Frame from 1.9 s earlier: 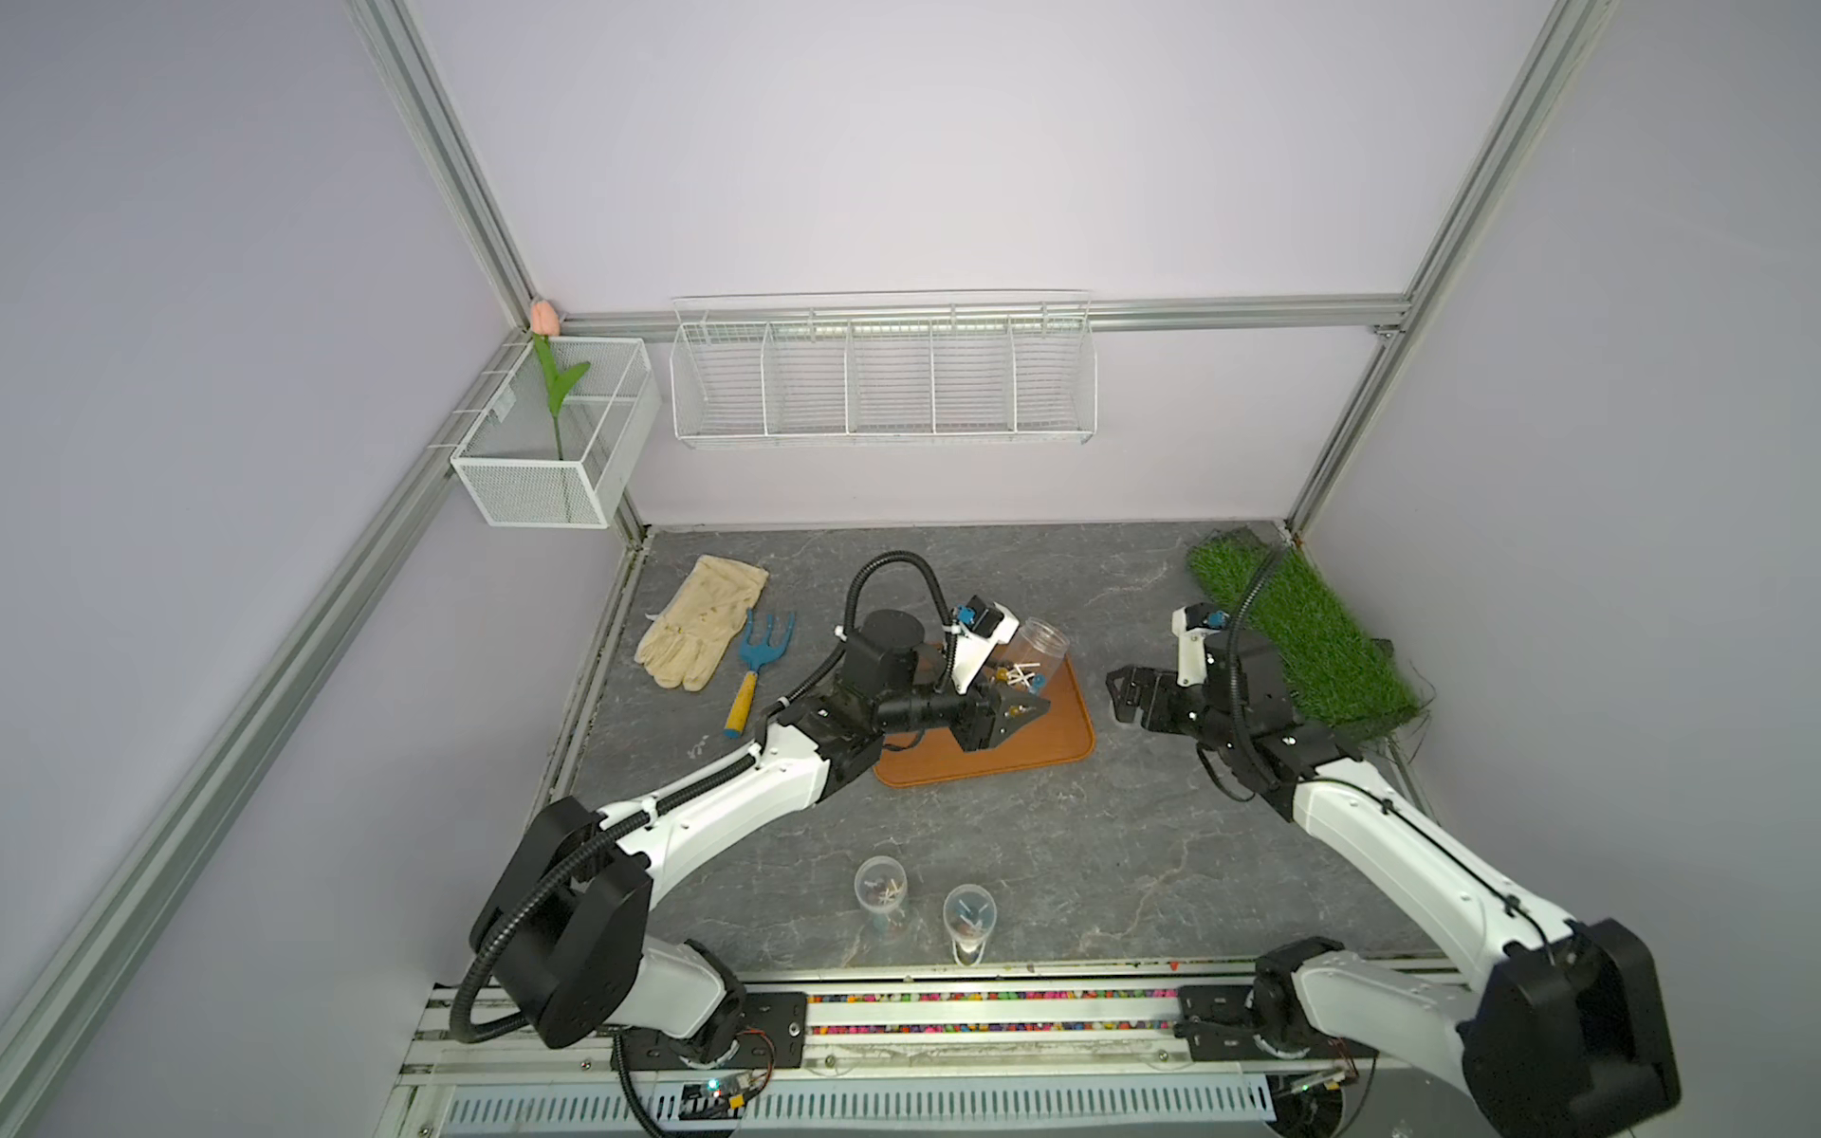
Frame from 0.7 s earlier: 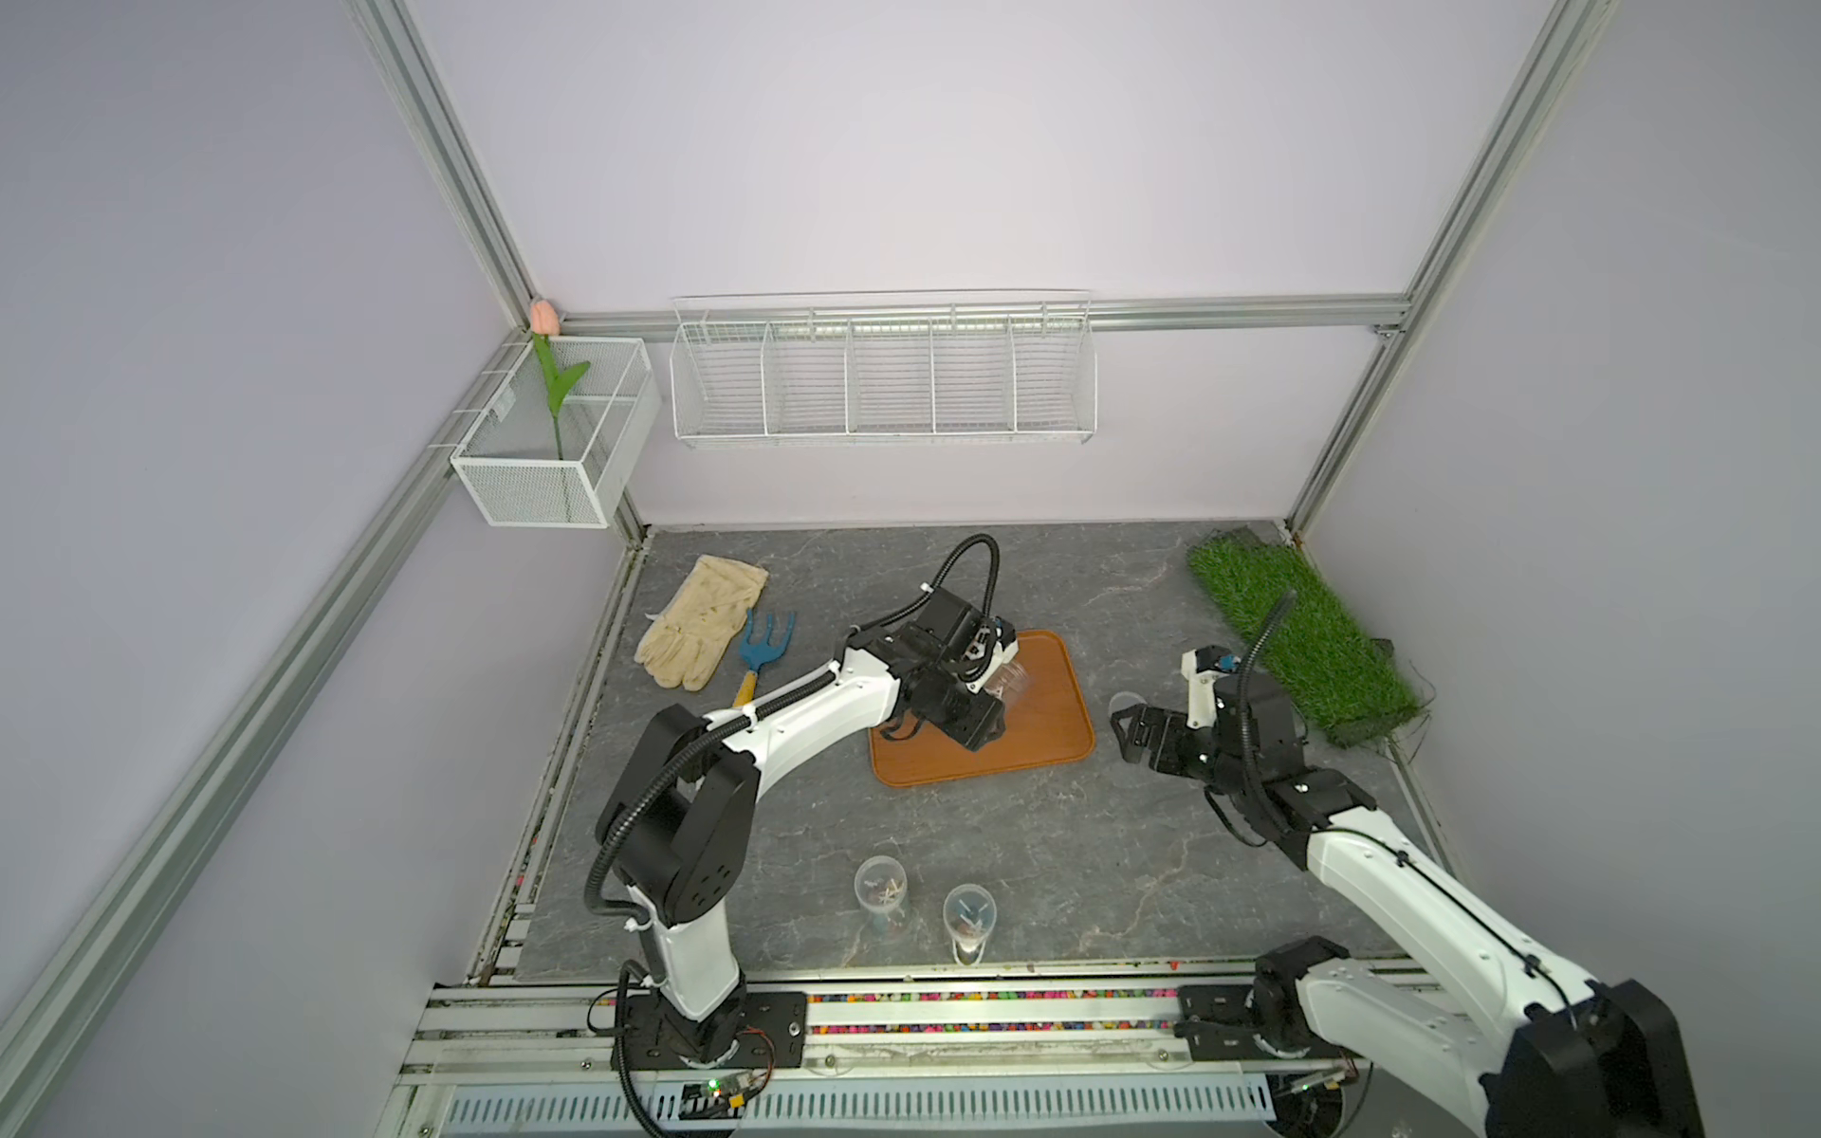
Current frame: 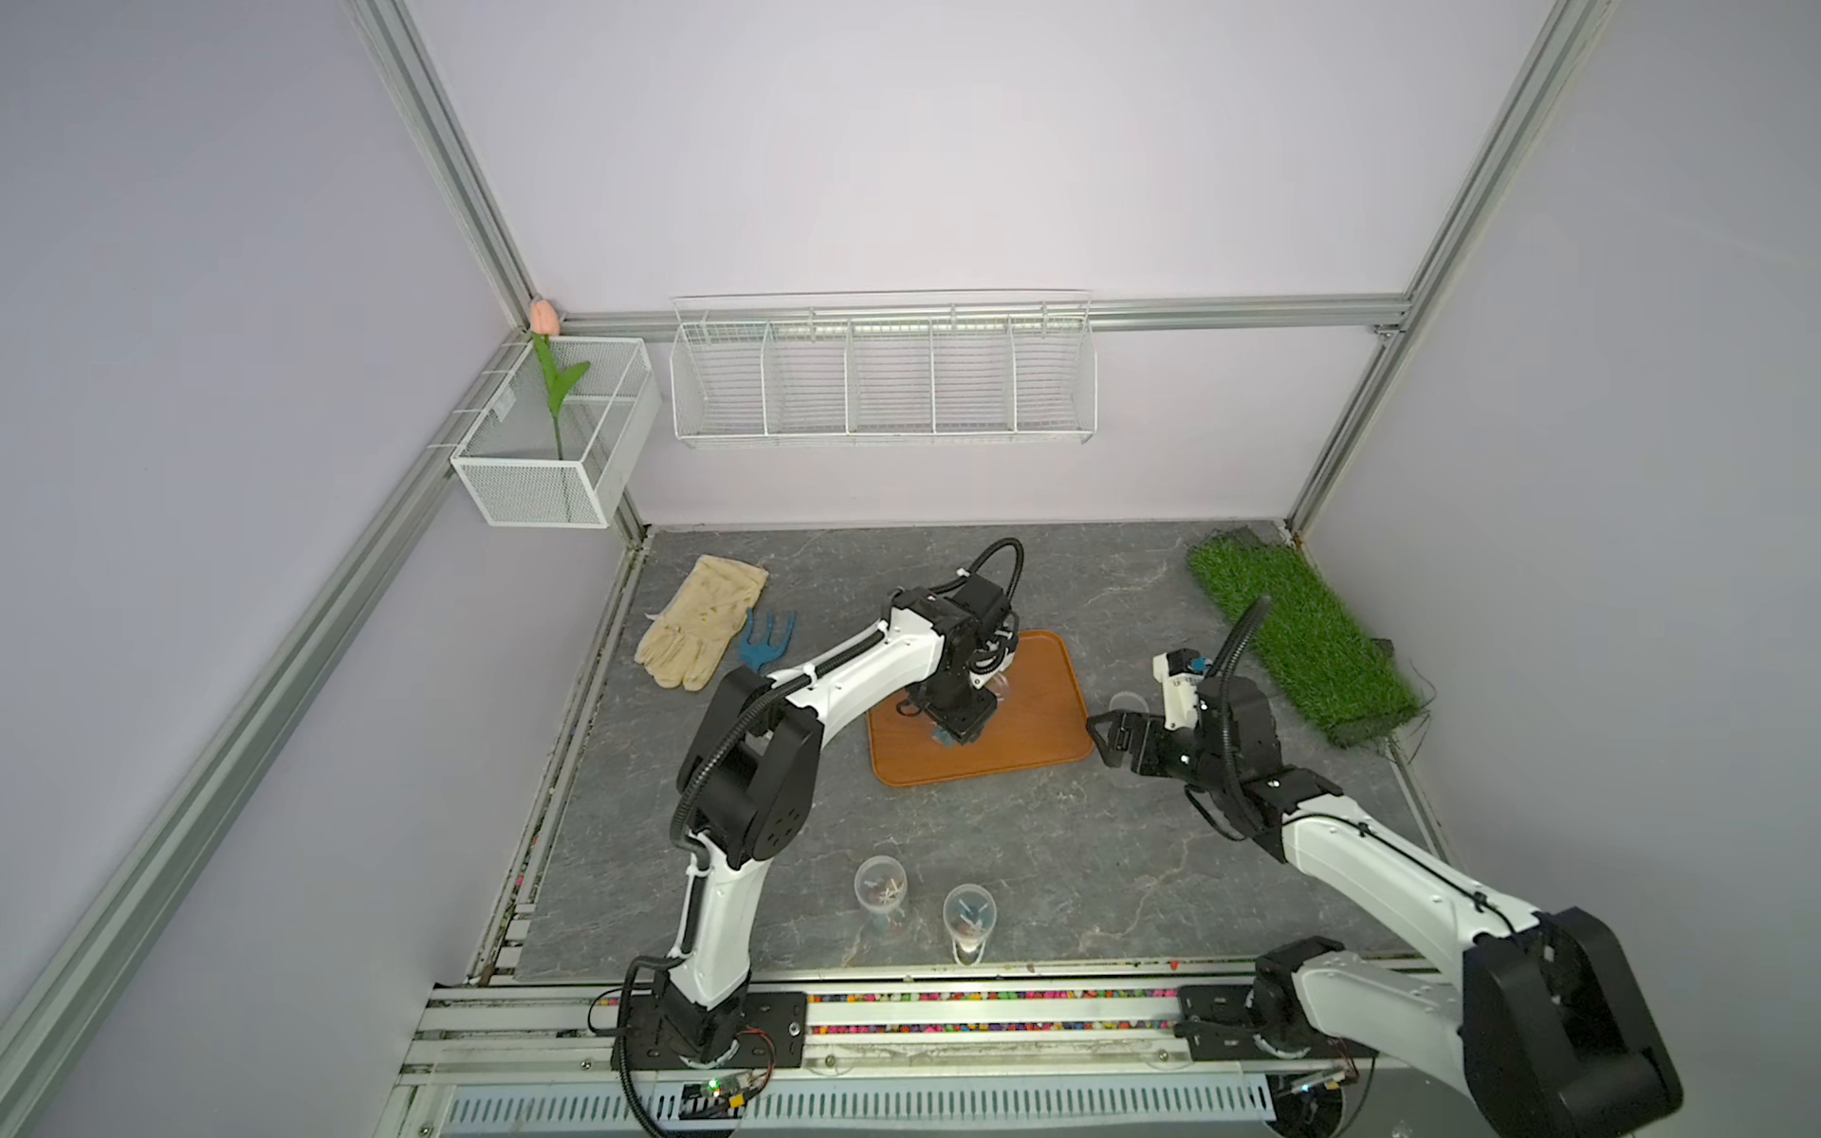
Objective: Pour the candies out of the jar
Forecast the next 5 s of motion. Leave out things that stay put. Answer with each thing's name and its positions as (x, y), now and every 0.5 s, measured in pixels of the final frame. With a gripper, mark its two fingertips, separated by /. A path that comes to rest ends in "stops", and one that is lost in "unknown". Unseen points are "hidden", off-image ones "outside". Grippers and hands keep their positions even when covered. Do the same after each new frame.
clear plastic jar: (982, 691) (967, 704) (966, 707) (974, 705) (982, 703) (991, 703) (996, 703) (978, 700) (964, 702) (955, 710) (946, 718)
robot's left gripper: (947, 715)/(974, 738) (941, 696)/(965, 725) (945, 696)/(958, 733) (952, 684)/(958, 723) (950, 686)/(951, 725) (963, 697)/(959, 735) (962, 701)/(957, 739) (938, 691)/(935, 729) (924, 702)/(921, 741) (925, 709)/(927, 748) (935, 741)/(947, 780)
robot's right gripper: (1087, 723)/(1141, 730) (1073, 730)/(1124, 735) (1077, 751)/(1127, 758) stops

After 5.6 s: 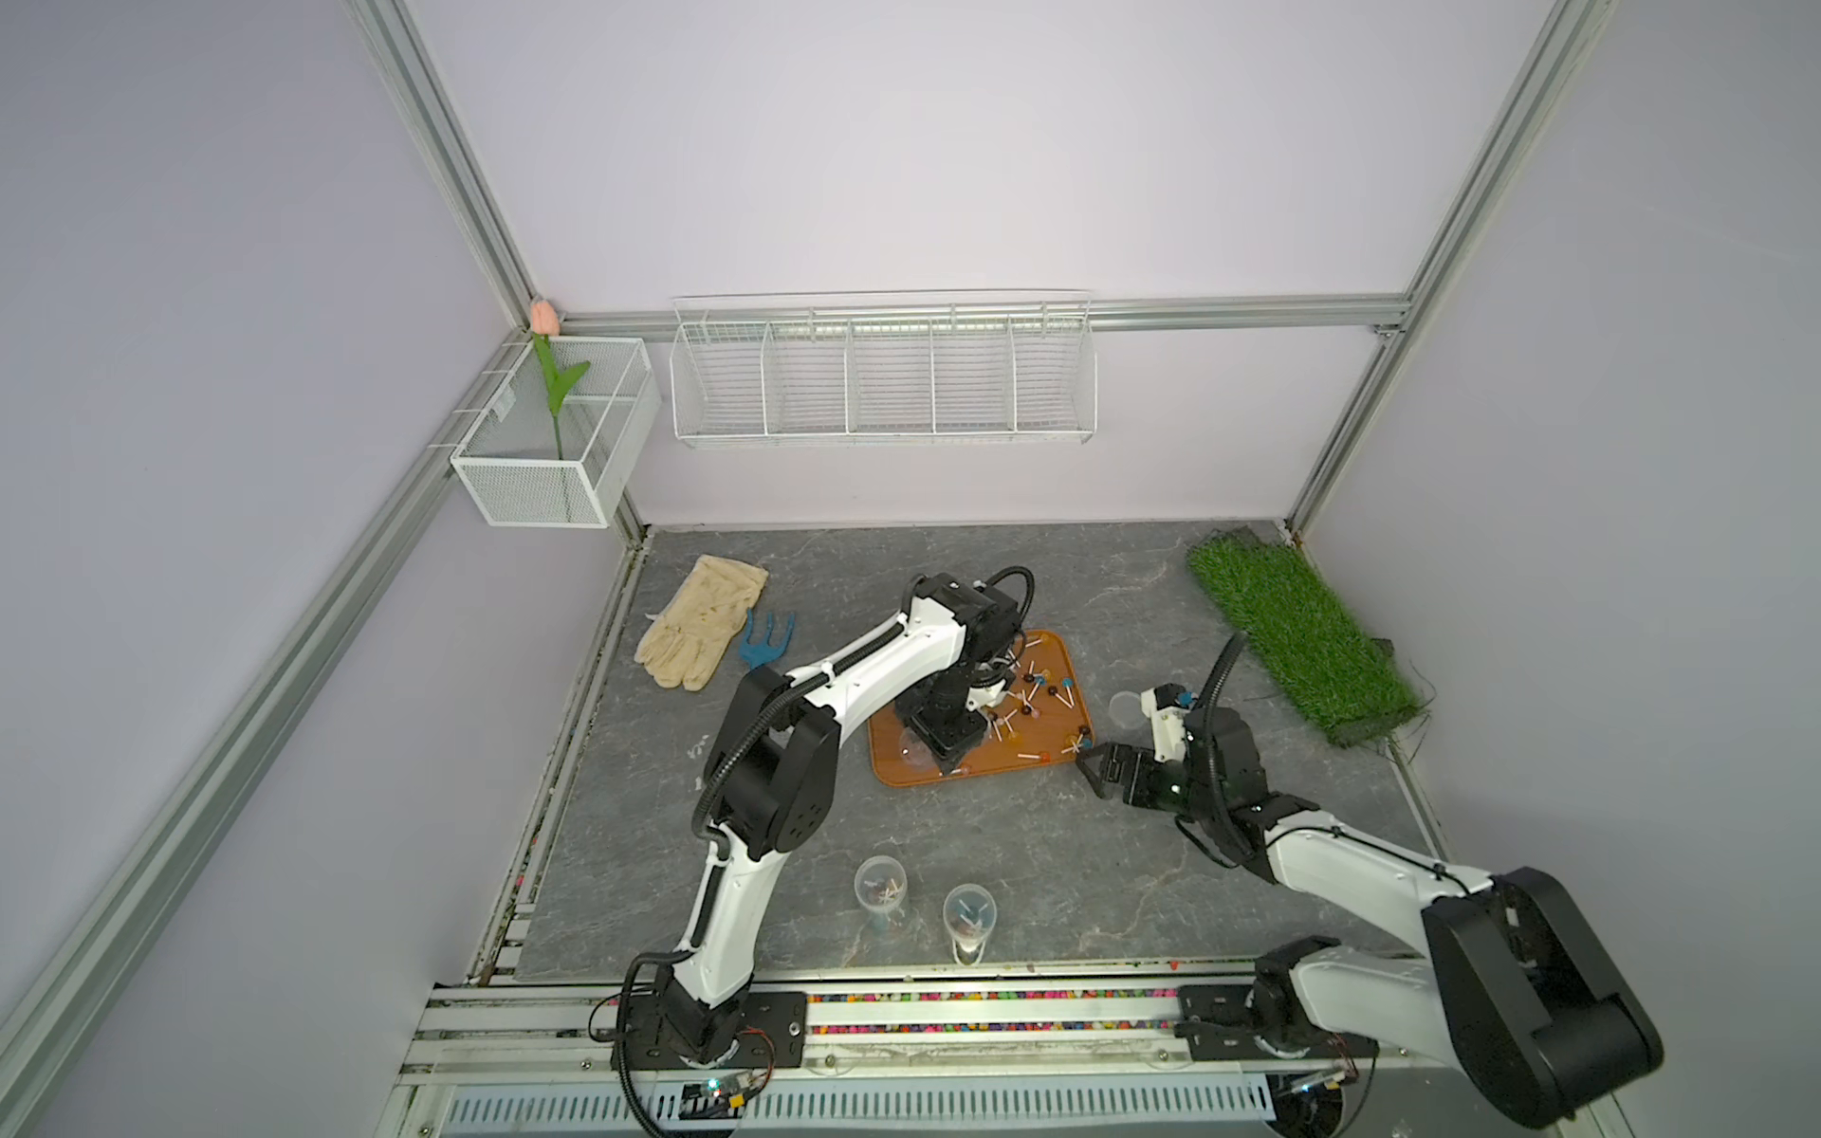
clear plastic jar: (936, 728) (953, 714) (950, 700) (958, 725) (952, 726) (942, 725) (942, 725) (949, 717) (968, 697) (988, 678) (1001, 668)
robot's left gripper: (921, 745)/(947, 773) (895, 671)/(902, 710) (914, 675)/(909, 713) (914, 709)/(901, 746) (913, 709)/(902, 746) (899, 708)/(900, 748) (894, 707)/(894, 748) (905, 702)/(913, 743) (937, 671)/(957, 710) (948, 651)/(973, 689) (968, 653)/(993, 692)
robot's right gripper: (1077, 758)/(1128, 768) (1075, 761)/(1126, 770) (1073, 765)/(1124, 774) (1072, 766)/(1123, 774) (1072, 763)/(1124, 771) (1070, 763)/(1122, 770) (1070, 763)/(1122, 771) (1077, 751)/(1130, 756) (1087, 635)/(1136, 623) (1069, 596)/(1095, 586) (1040, 624)/(1056, 618)

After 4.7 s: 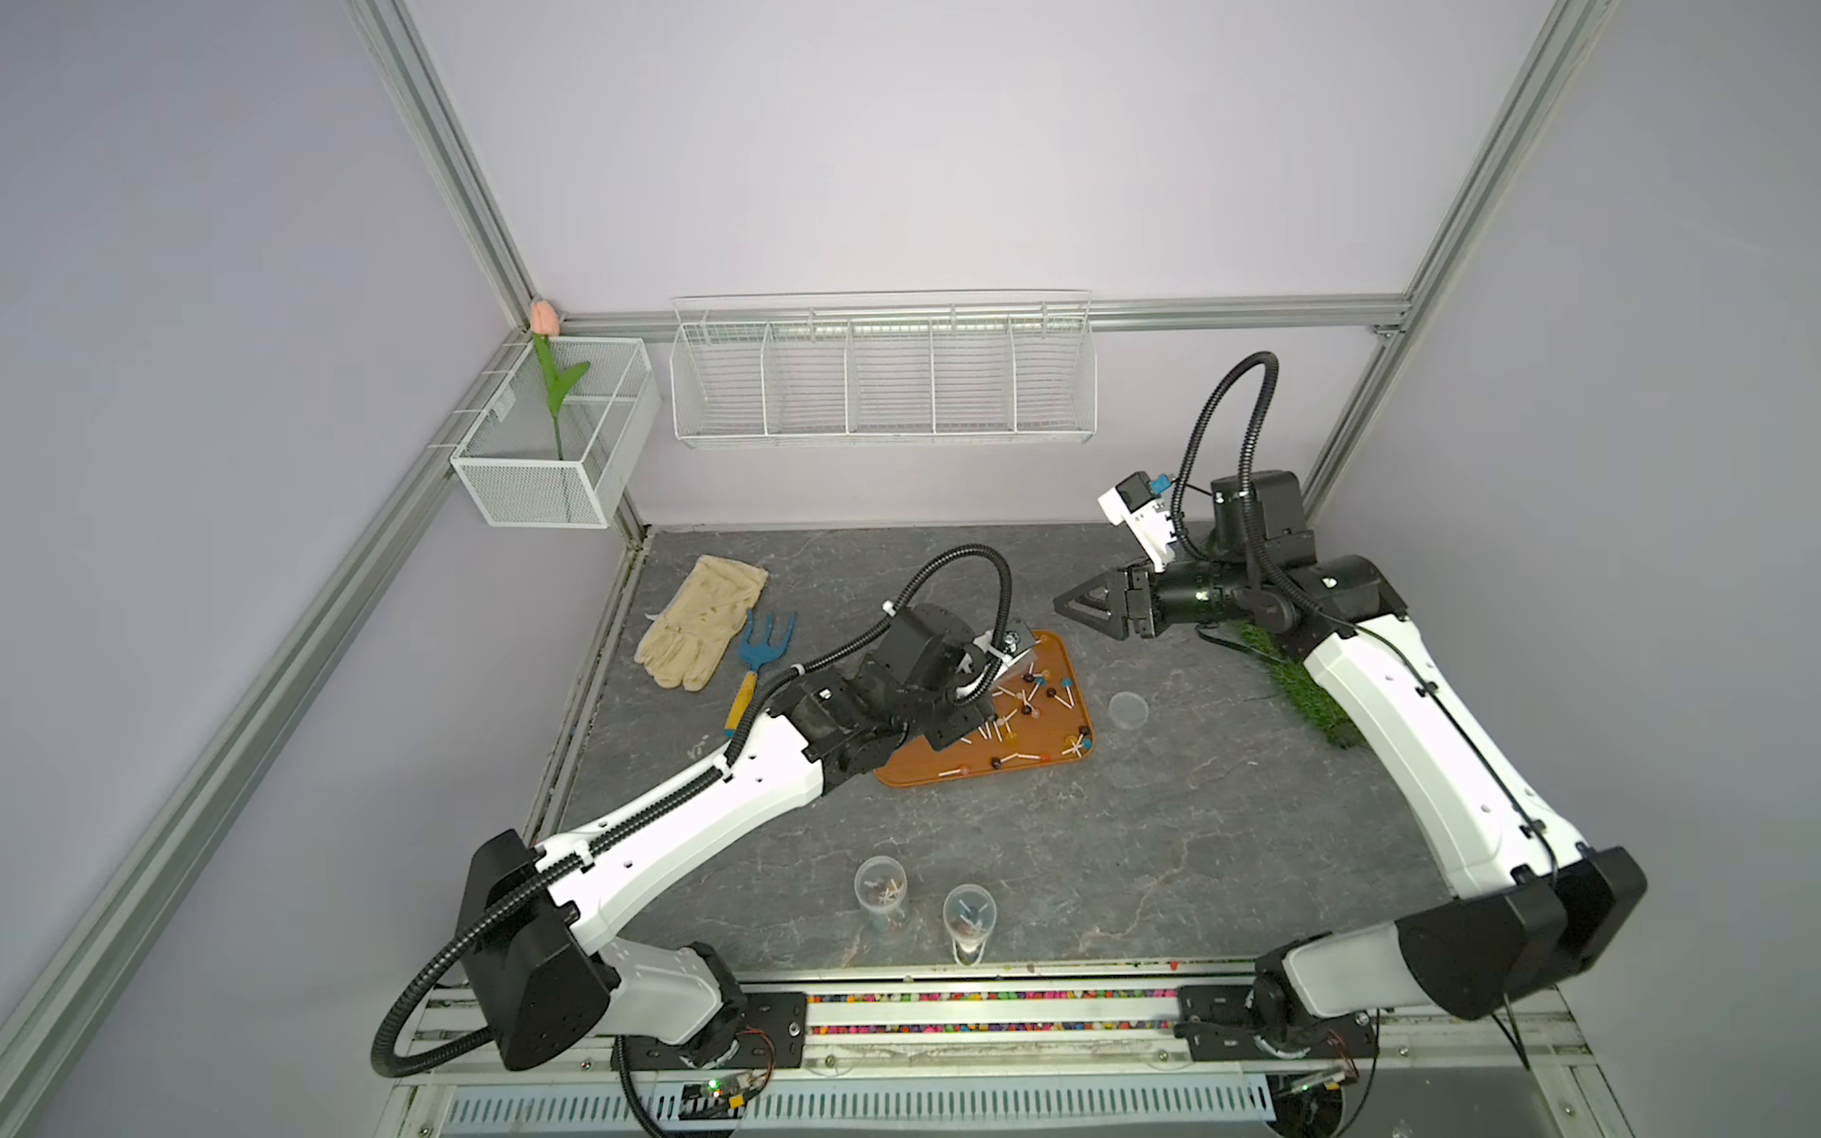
clear plastic jar: (996, 671) (1004, 666) (1007, 663) (1003, 658) (1003, 654) (1009, 639) (1016, 617) (1034, 597) (1070, 590) (1087, 597) (1095, 605)
robot's left gripper: (959, 655)/(983, 694) (971, 654)/(995, 694) (974, 655)/(998, 694) (967, 657)/(992, 696) (964, 658)/(990, 697) (959, 645)/(994, 694) (944, 634)/(998, 701) (932, 649)/(994, 708) (945, 670)/(1007, 725) (932, 687)/(993, 742) (932, 688)/(993, 743)
robot's right gripper: (1056, 606)/(1076, 596) (1028, 633)/(1042, 628) (1019, 641)/(1026, 638) (1017, 644)/(1019, 642) (1015, 643)/(1017, 642) (1012, 637)/(1014, 636) (1015, 635)/(1017, 634) (1077, 581)/(1080, 580) (1100, 570)/(1103, 569) (1117, 574)/(1120, 573) (1121, 590)/(1124, 589)

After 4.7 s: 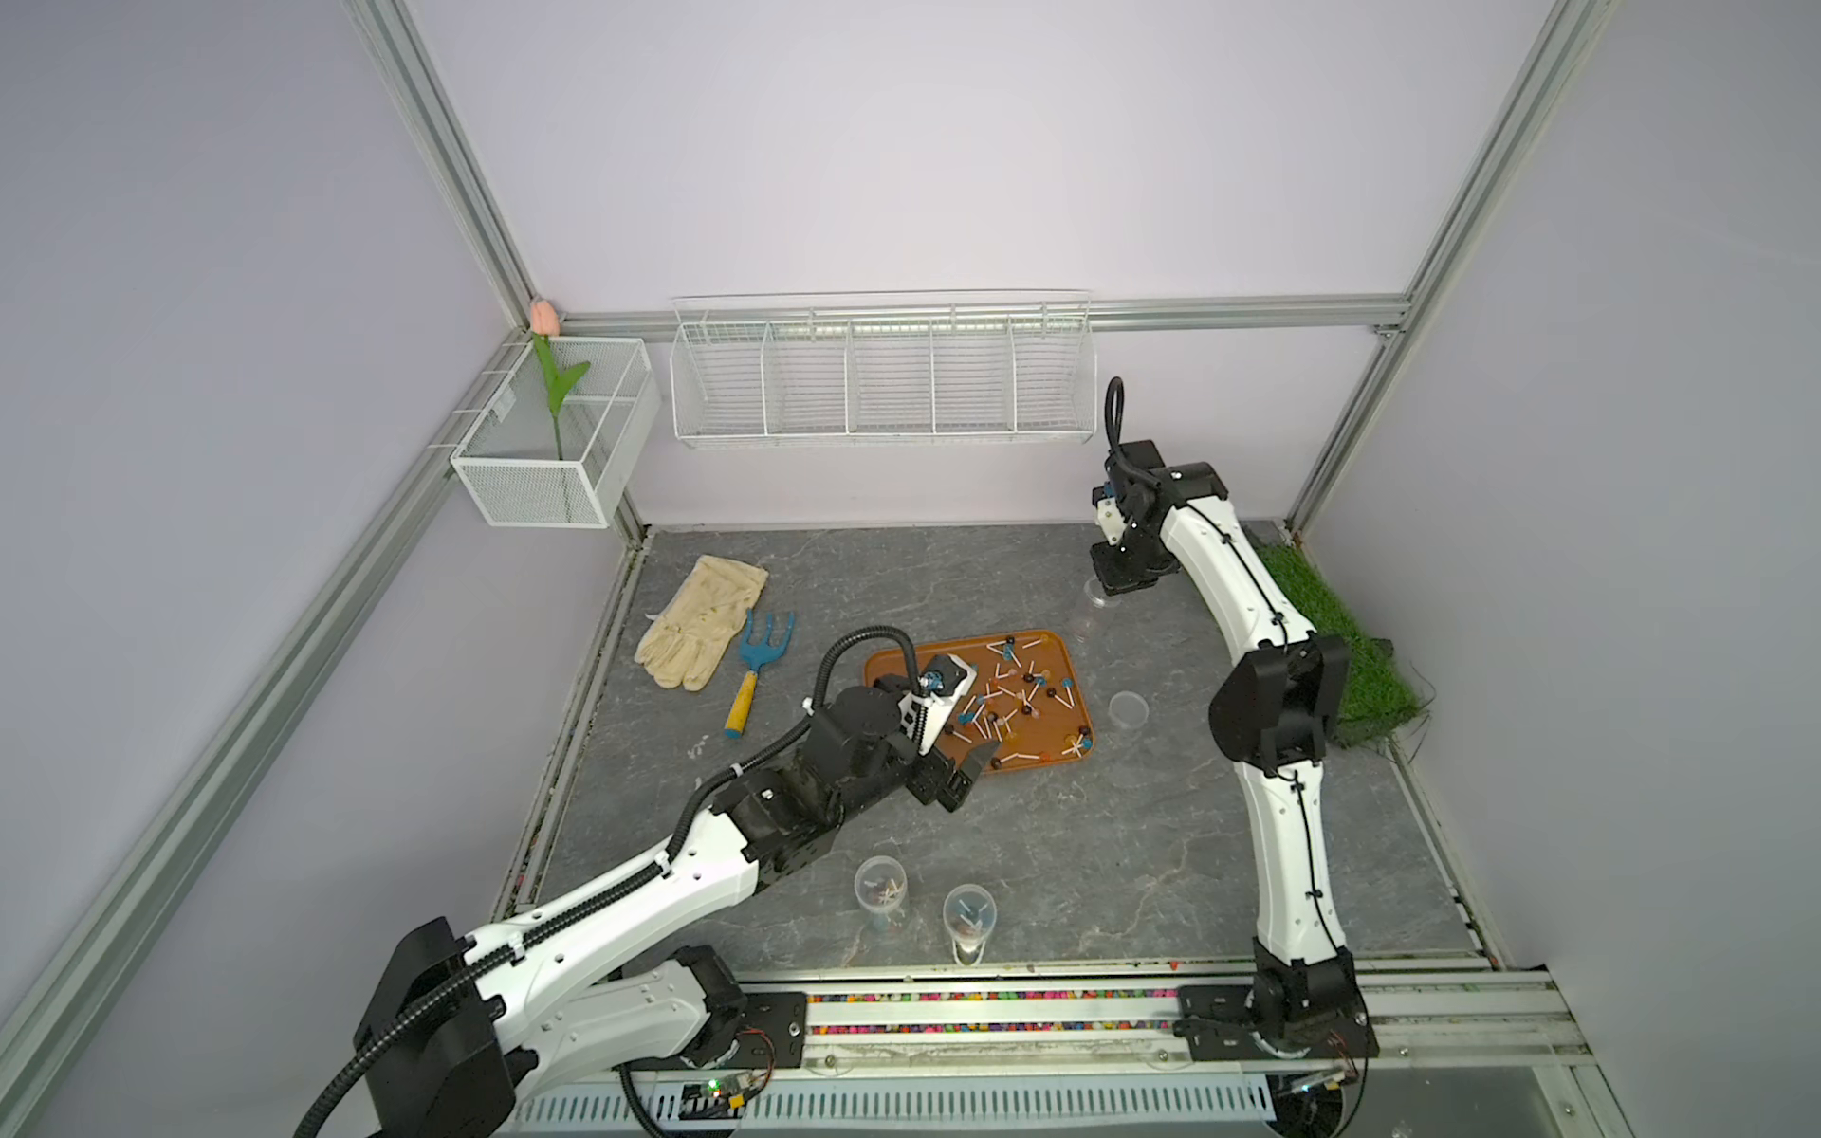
clear lidded jar of colourful candies: (967, 922) (967, 922) (967, 922) (967, 922) (967, 922) (967, 922) (967, 922) (972, 898) (987, 834) (1002, 769) (1018, 703)
robot's left gripper: (931, 687)/(993, 743) (932, 688)/(993, 744) (932, 691)/(993, 747) (921, 679)/(986, 727) (841, 649)/(914, 657) (796, 656)/(866, 643) (803, 660)/(870, 646) (807, 664)/(874, 650) (808, 661)/(875, 647) (857, 656)/(918, 664) (950, 652)/(995, 707)
robot's right gripper: (1120, 587)/(1123, 586) (1119, 593)/(1124, 592) (1110, 597)/(1130, 592) (1123, 545)/(1154, 538) (1027, 624)/(1065, 597) (936, 824)/(963, 759) (966, 935)/(975, 852) (947, 929)/(968, 856) (961, 853)/(985, 811) (987, 731)/(1014, 701) (1038, 632)/(1061, 610)

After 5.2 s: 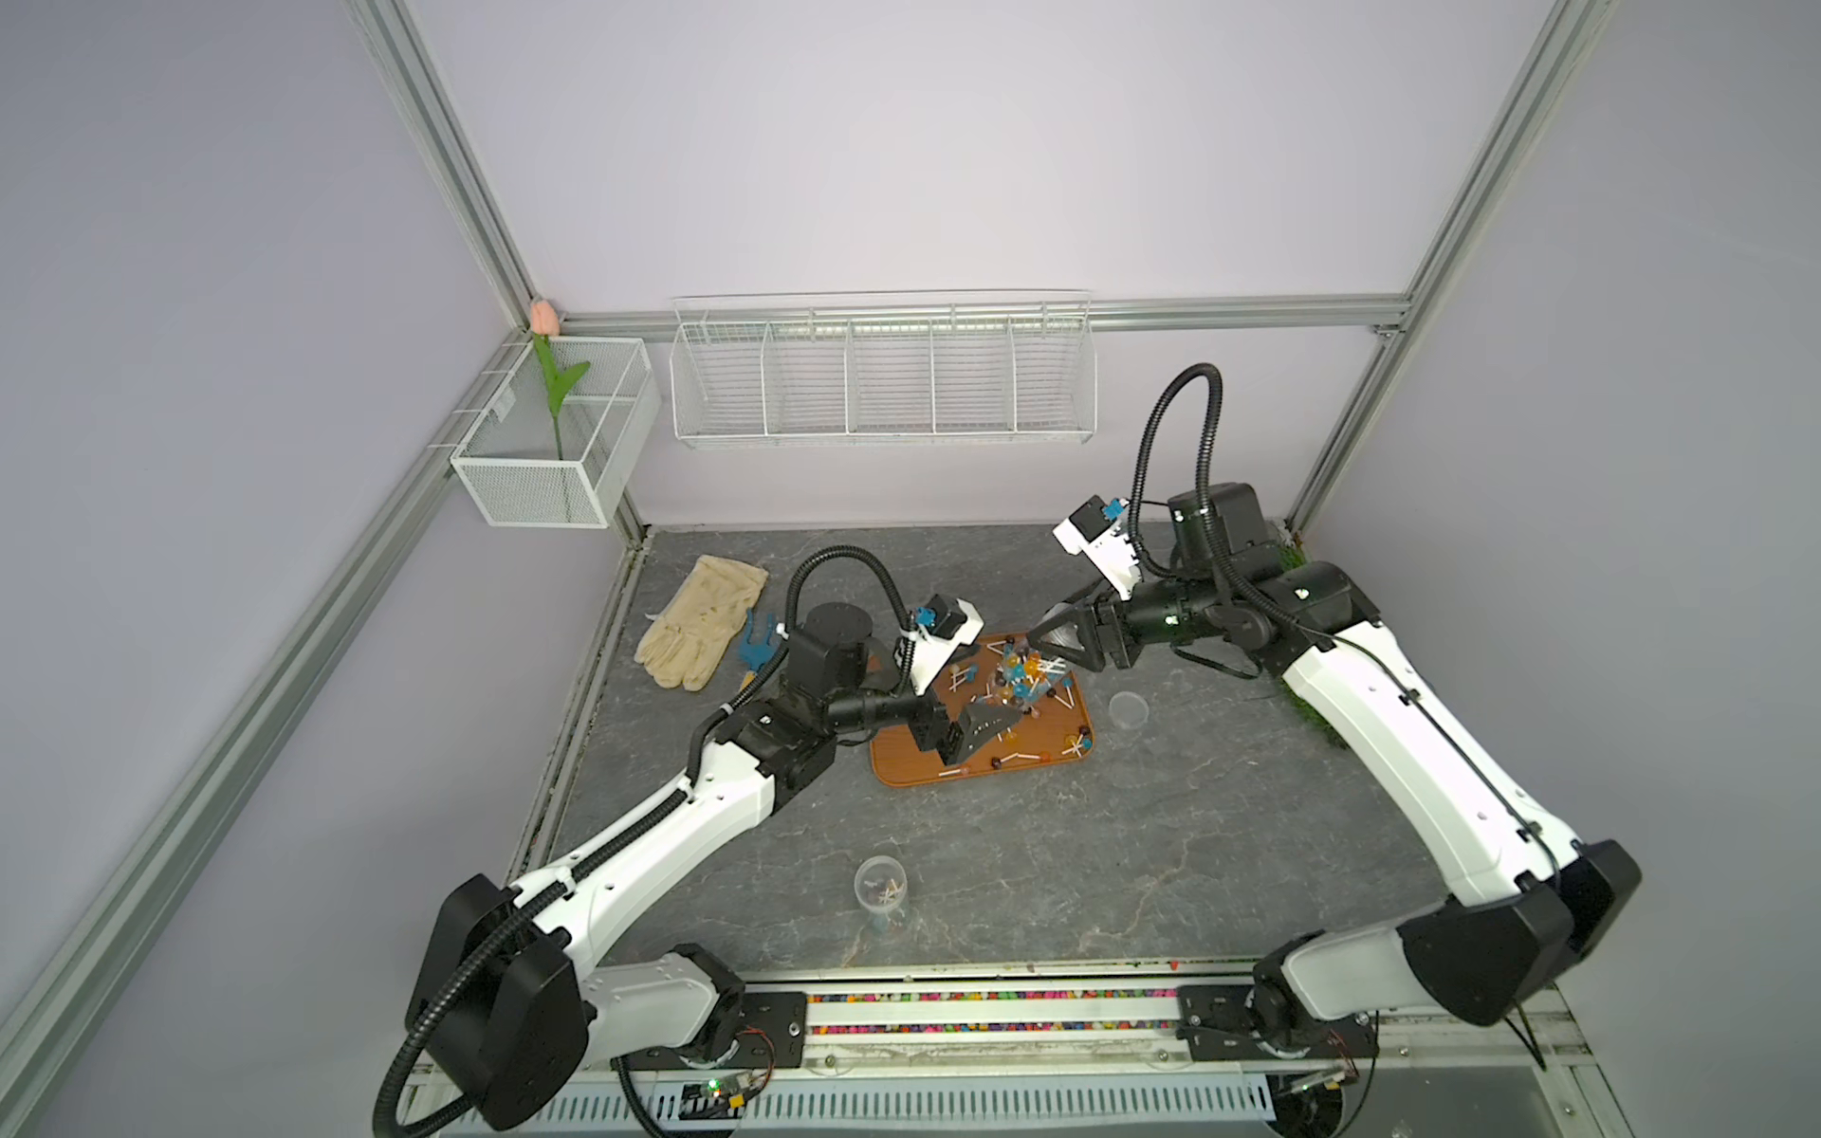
clear lidded jar of colourful candies: (1024, 677) (1036, 671) (1039, 671) (1039, 667) (1030, 657) (1020, 647) stops
robot's left gripper: (978, 649)/(1016, 713) (1036, 659)/(1057, 717) (1044, 668)/(1058, 711) (1047, 677)/(1059, 715) (1026, 655)/(1046, 691) (1010, 634)/(1037, 666) (1003, 633)/(1031, 664) (1002, 633)/(1031, 664) (1004, 633)/(1031, 664) (1020, 634)/(1044, 667) (1044, 641)/(1059, 680)
robot's right gripper: (1030, 640)/(1049, 619) (1022, 649)/(1037, 630) (1025, 651)/(1039, 634) (1027, 643)/(1041, 625) (1030, 640)/(1060, 611) (1008, 568)/(1055, 560) (993, 567)/(1030, 564) (990, 568)/(1018, 564) (991, 569)/(1017, 565) (997, 566)/(1010, 553) (1006, 592)/(997, 557)

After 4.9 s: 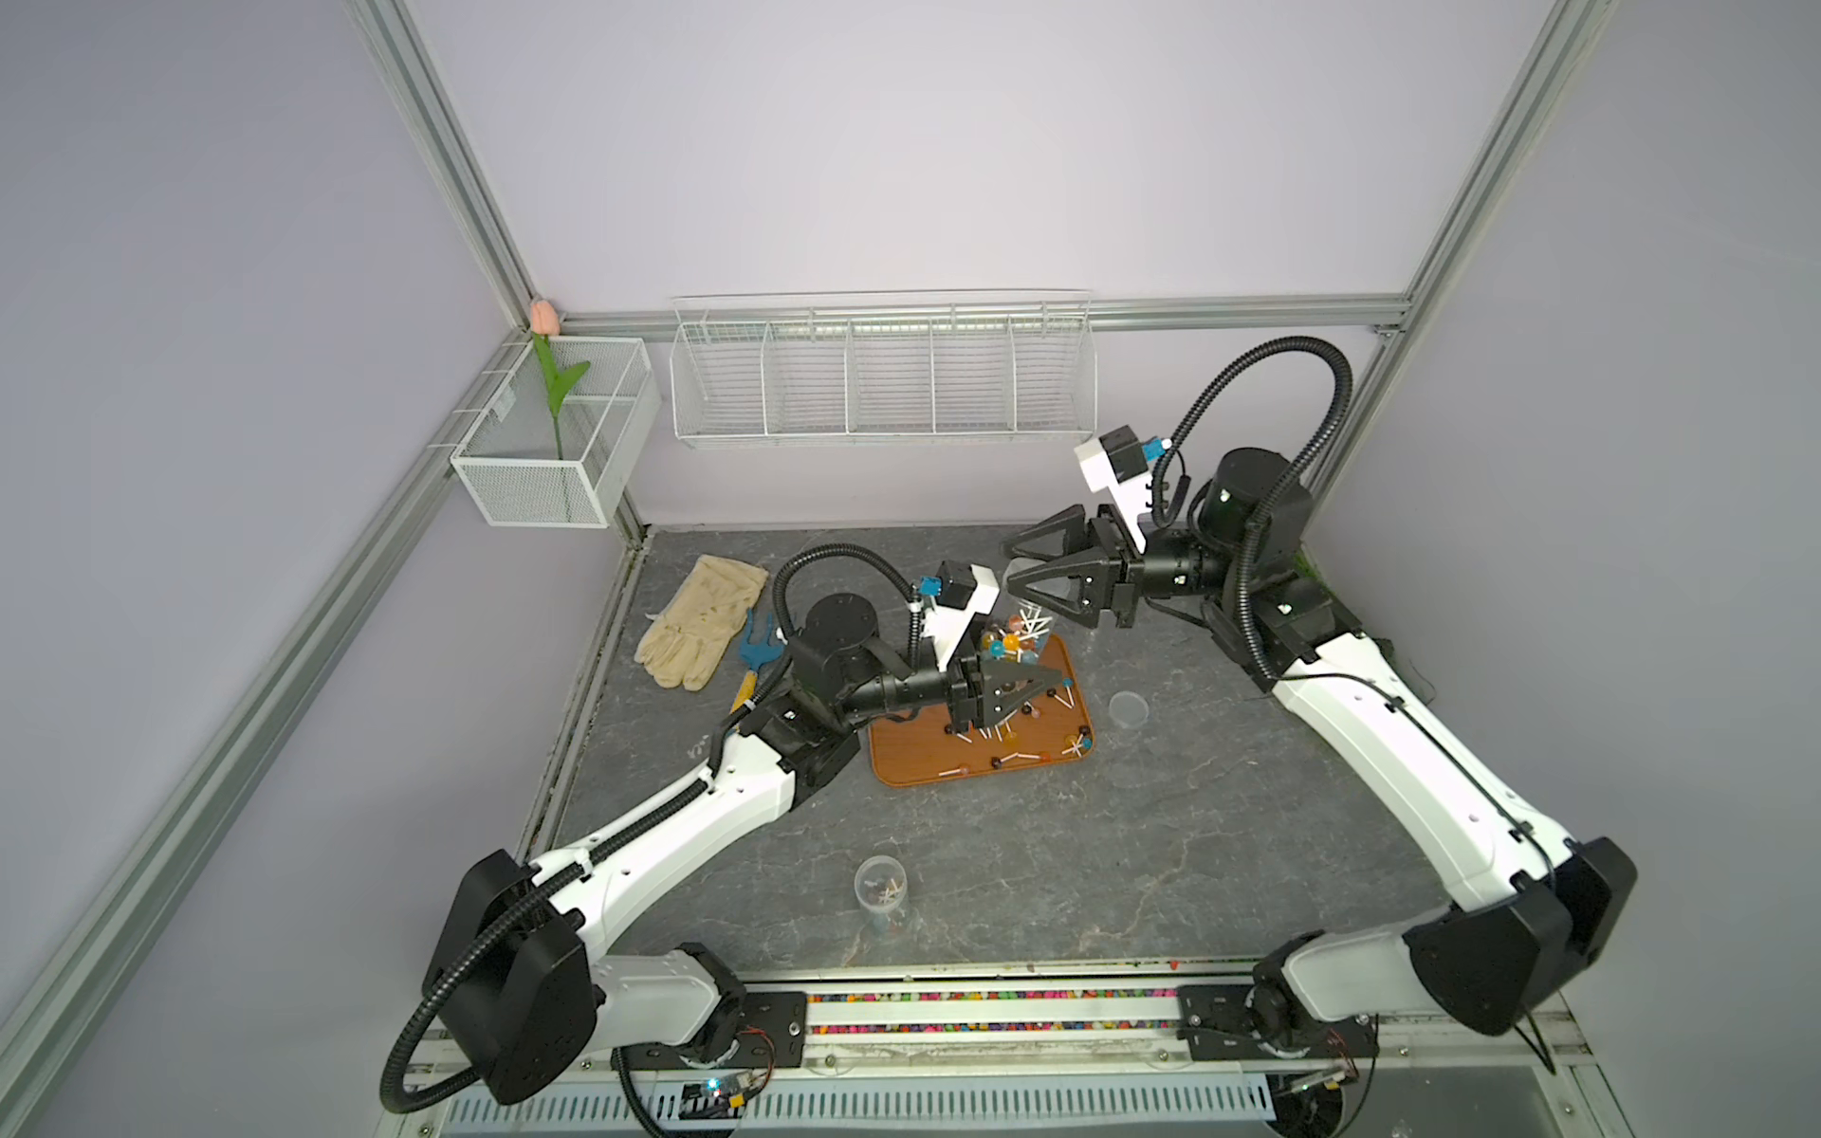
robot's left gripper: (1041, 638)/(1057, 676) (1049, 649)/(1062, 688) (1031, 650)/(1050, 686) (1014, 642)/(1038, 677) (1010, 647)/(1034, 681) (1009, 646)/(1034, 680) (1015, 654)/(1037, 690) (1026, 662)/(1043, 704) (1026, 666)/(1042, 707) (1018, 656)/(1038, 695) (1002, 645)/(1027, 681)
robot's right gripper: (1006, 585)/(999, 553) (1007, 606)/(998, 566) (1020, 580)/(1041, 530) (994, 578)/(1038, 556) (983, 582)/(1017, 567) (983, 585)/(1010, 572) (987, 598)/(1003, 575) (1001, 627)/(995, 587) (1003, 639)/(994, 585) (1010, 597)/(1028, 541) (986, 587)/(1027, 562)

